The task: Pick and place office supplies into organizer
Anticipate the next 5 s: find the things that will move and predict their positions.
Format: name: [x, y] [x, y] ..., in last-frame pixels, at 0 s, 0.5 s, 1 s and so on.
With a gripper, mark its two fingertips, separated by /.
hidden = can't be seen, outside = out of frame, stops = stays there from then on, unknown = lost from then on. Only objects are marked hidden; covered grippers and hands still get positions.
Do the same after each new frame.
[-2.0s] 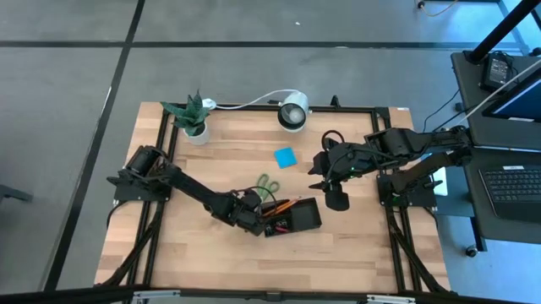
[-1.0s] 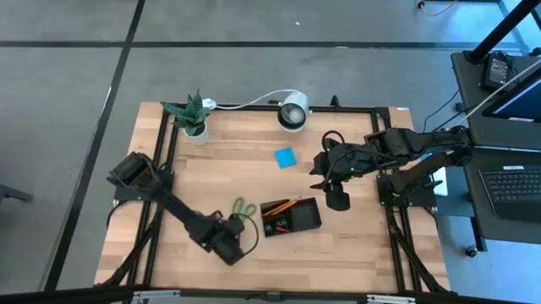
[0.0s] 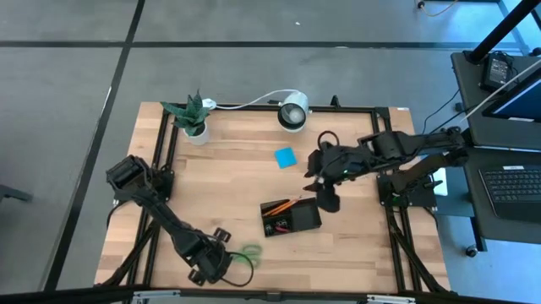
green-handled scissors: [241, 255] [248, 256] [253, 260] [258, 263] [260, 265] [260, 266] [262, 268] [265, 262] [270, 254] [274, 246] [295, 213]
robot's left gripper: [220, 255]/[217, 261] [226, 253]/[223, 257] [231, 254]/[230, 255] [232, 255]/[232, 256] [236, 256]/[236, 257] [237, 256]/[236, 257] [237, 256]/[236, 257] [237, 256]/[236, 257] [238, 249]/[236, 255] [227, 244]/[225, 251] [231, 233]/[231, 241]
robot's right gripper: [305, 189]/[306, 177] [298, 216]/[299, 203] [304, 244]/[310, 235] [293, 252]/[297, 247] [281, 268]/[287, 261] [275, 274]/[281, 268] [272, 272]/[275, 269] [273, 270]/[275, 269] [273, 271]/[274, 270] [289, 251]/[290, 249] [320, 206]/[320, 204]

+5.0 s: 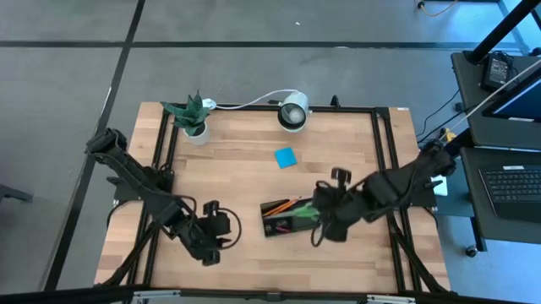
green-handled scissors: [295, 213] [292, 205] [286, 208] [283, 208] [284, 208] stops
robot's left gripper: [231, 233]/[231, 241] [240, 215]/[242, 222] [244, 206]/[246, 212] [245, 209]/[247, 215] [245, 209]/[248, 215] [245, 209]/[248, 215] [245, 209]/[248, 215] [245, 204]/[249, 209] [261, 167]/[264, 171] [279, 141]/[281, 146] [281, 151]/[282, 153]
robot's right gripper: [320, 206]/[320, 204] [314, 191]/[313, 189] [302, 194]/[301, 191] [296, 196]/[295, 194] [293, 198]/[292, 195] [293, 199]/[291, 196] [295, 201]/[292, 194] [310, 193]/[309, 183] [324, 177]/[324, 168] [318, 162]/[321, 154] [317, 157]/[320, 149]

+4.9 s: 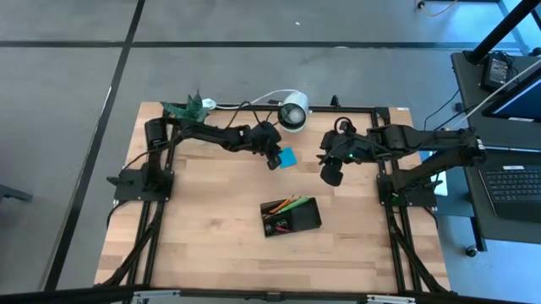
blue sticky note pad: [285, 157] [283, 160] [267, 179] [247, 203] [233, 253] [247, 261] [266, 262] [273, 267] [278, 266] [282, 263] [282, 259]
robot's left gripper: [281, 149]/[283, 152] [277, 156]/[277, 158] [258, 181]/[259, 182] [233, 204]/[233, 205] [221, 247]/[221, 247] [235, 260]/[235, 260] [257, 252]/[257, 252] [265, 261]/[265, 261] [265, 264]/[265, 264] [275, 253]/[276, 253] [277, 250]/[277, 250]
robot's right gripper: [317, 157]/[320, 149] [317, 157]/[320, 149] [318, 162]/[320, 154] [322, 190]/[323, 181] [320, 199]/[320, 190] [309, 203]/[309, 194] [299, 226]/[300, 217] [307, 252]/[307, 242] [305, 264]/[304, 255] [305, 270]/[302, 263] [295, 271]/[293, 264]

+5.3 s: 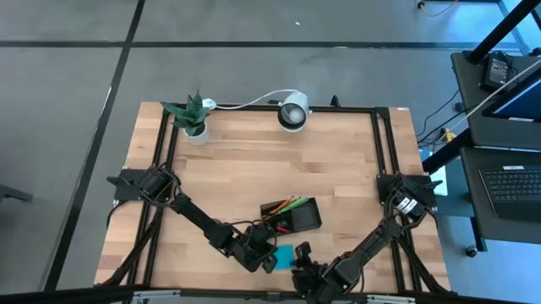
blue sticky note pad: [282, 257] [284, 254] [284, 254] [286, 255] [293, 258] [303, 252] [308, 225] [305, 216] [302, 213] stops
robot's left gripper: [277, 250]/[277, 250] [276, 251]/[276, 251] [276, 251]/[276, 251] [278, 253]/[279, 255] [268, 273]/[269, 280] [244, 262]/[245, 270] [243, 246]/[245, 254] stops
robot's right gripper: [291, 270]/[290, 263] [290, 260]/[288, 253] [289, 259]/[288, 253] [289, 259]/[289, 259] [300, 257]/[300, 256] [305, 259]/[305, 259] [316, 218]/[317, 218] [310, 217]/[310, 216] stops

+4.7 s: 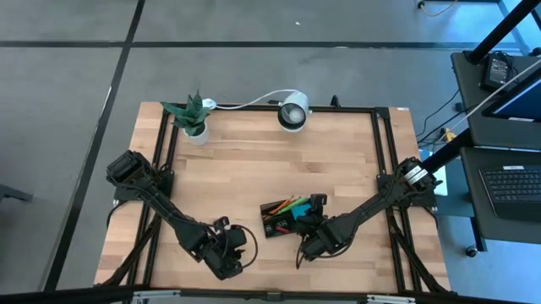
robot's left gripper: [242, 243]/[244, 251] [242, 243]/[244, 251] [242, 243]/[244, 251] [241, 245]/[243, 253] [237, 247]/[238, 256] [235, 211]/[234, 221] [243, 171]/[242, 181] [216, 127]/[219, 135] [207, 140]/[208, 145] [206, 145]/[207, 149] [211, 149]/[213, 153]
robot's right gripper: [305, 213]/[306, 211] [306, 217]/[307, 215] [307, 221]/[307, 213] [311, 230]/[311, 220] [299, 238]/[298, 226] [301, 222]/[299, 208] [320, 176]/[321, 162] [355, 145]/[357, 133] [357, 151]/[359, 142] [355, 155]/[357, 147] [345, 162]/[346, 154]

